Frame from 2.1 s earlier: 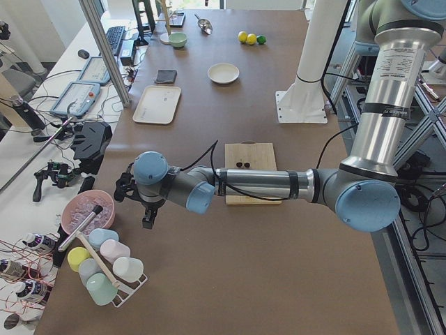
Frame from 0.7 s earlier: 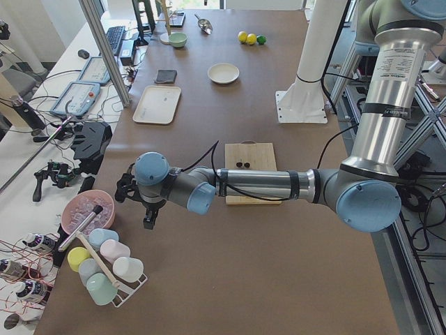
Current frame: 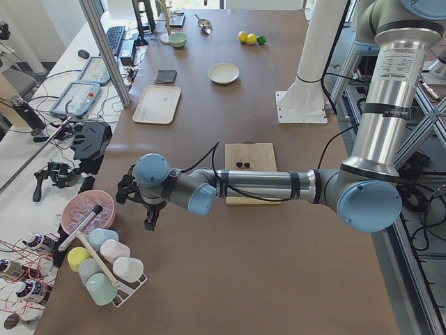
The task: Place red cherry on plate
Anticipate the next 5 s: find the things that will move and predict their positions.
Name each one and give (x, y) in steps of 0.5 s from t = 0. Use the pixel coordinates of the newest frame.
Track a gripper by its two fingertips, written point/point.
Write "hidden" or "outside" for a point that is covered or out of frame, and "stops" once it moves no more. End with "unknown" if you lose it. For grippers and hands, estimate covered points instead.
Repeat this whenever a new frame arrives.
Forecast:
cream round plate: (223, 73) (223, 73) (223, 73) (223, 73) (223, 73) (223, 73) (223, 73) (221, 73) (218, 73) (215, 73) (216, 84)
left gripper: (149, 230)/(150, 228) (147, 226)/(148, 223) (145, 221)/(146, 219) (144, 215)/(145, 213) (144, 211)/(146, 208) (145, 211)/(146, 209) (146, 212)/(147, 210) (147, 214)/(148, 211) (148, 215)/(149, 212) (149, 216)/(150, 213) (148, 211)/(150, 208)
right gripper: outside outside outside (204, 31)/(205, 28) (210, 51)/(210, 48) (219, 67)/(219, 64) (220, 68)/(221, 66) (219, 68)/(220, 65) (217, 66)/(217, 64) (215, 65)/(215, 63) (215, 74)/(215, 72)

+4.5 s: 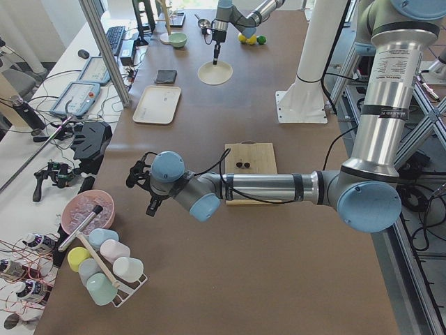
cream round plate: (215, 73) (216, 83) (217, 94) (219, 105) stops
left gripper: (149, 216)/(151, 214) (148, 212)/(150, 209) (147, 207)/(149, 204) (146, 202)/(148, 199) (170, 184)/(171, 181) (196, 164)/(197, 161) (218, 158)/(219, 155) (236, 170)/(237, 167) (241, 172)/(241, 169) stops
right gripper: (215, 65)/(215, 63) (215, 73)/(215, 71) (215, 81)/(215, 79) (215, 89)/(215, 87) (207, 76)/(207, 74) (199, 61)/(200, 58) (194, 52)/(195, 50) stops

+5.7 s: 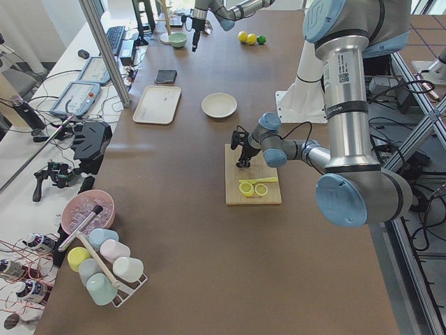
pair of dark red cherries: (243, 165) (241, 163) (231, 143) (222, 123) (222, 106) (222, 101) (220, 105) (220, 106) hidden hidden hidden
left gripper: (241, 167)/(242, 165) (239, 164)/(240, 162) (229, 144)/(230, 142) (221, 123)/(222, 121) (221, 106)/(222, 104) (220, 100)/(221, 98) (218, 103)/(220, 101) (203, 109)/(205, 107) (187, 124)/(189, 122) (176, 148)/(177, 146) (171, 184)/(172, 181)
right gripper: (194, 52)/(194, 50) (194, 52)/(194, 50) (194, 51)/(194, 48) (194, 49)/(194, 47) (194, 49)/(194, 47) (194, 49)/(194, 47) (194, 48)/(194, 46) (192, 45)/(192, 43) (194, 29)/(194, 27) (198, 16)/(198, 14) (202, 14)/(202, 12)

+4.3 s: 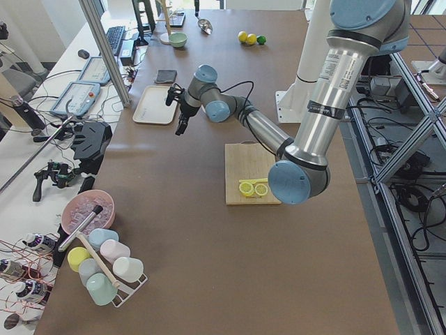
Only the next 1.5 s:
left gripper: (178, 135)/(179, 133) (172, 171)/(174, 169) (167, 207)/(168, 204) (162, 243)/(163, 240)
right gripper: (197, 17)/(197, 15) (201, 15)/(201, 13) (205, 13)/(205, 11) (209, 11)/(209, 9)

